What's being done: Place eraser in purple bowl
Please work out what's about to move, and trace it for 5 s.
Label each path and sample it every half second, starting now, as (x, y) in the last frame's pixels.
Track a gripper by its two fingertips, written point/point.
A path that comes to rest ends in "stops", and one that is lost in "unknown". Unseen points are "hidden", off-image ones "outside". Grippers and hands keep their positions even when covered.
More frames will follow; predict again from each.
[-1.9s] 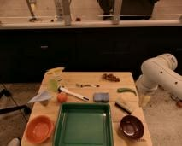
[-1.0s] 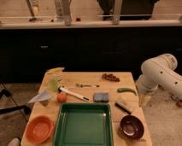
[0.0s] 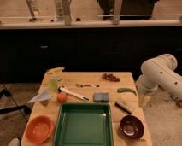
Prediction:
robot's right gripper: (140, 107)/(135, 86) (136, 108)/(136, 88) (133, 108)/(135, 89) (132, 107)/(135, 89) (131, 108)/(134, 91) (131, 110)/(133, 94) (131, 111)/(133, 94) (130, 112)/(131, 95) (128, 113)/(130, 96) (128, 114)/(129, 97) (129, 114)/(129, 98)

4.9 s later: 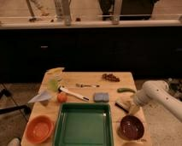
wooden whiteboard eraser: (124, 107) (124, 107) (123, 106) (123, 105) (125, 102) (128, 99) (130, 98) (131, 98) (131, 103) (131, 108) (132, 114)
robot's right gripper: (129, 114)/(129, 98) (127, 113)/(127, 99) (127, 108)/(126, 104) (127, 105)/(127, 104) (129, 103)/(129, 102) (132, 100)/(132, 99) (134, 98)/(134, 97) (136, 97)/(136, 96) (136, 102)/(136, 101) (136, 106)/(135, 105) (136, 112)/(135, 111)

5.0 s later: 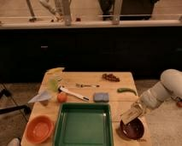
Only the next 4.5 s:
wooden whiteboard eraser: (132, 114) (132, 121) (133, 123) stops
robot's right gripper: (136, 112)/(135, 111) (136, 117)/(135, 116) (137, 119)/(136, 118) (137, 119)/(135, 117) (137, 119)/(135, 118) (137, 119)/(135, 118) (137, 119)/(135, 118) (142, 124)/(130, 113) (147, 127)/(127, 110) (147, 127)/(127, 110)

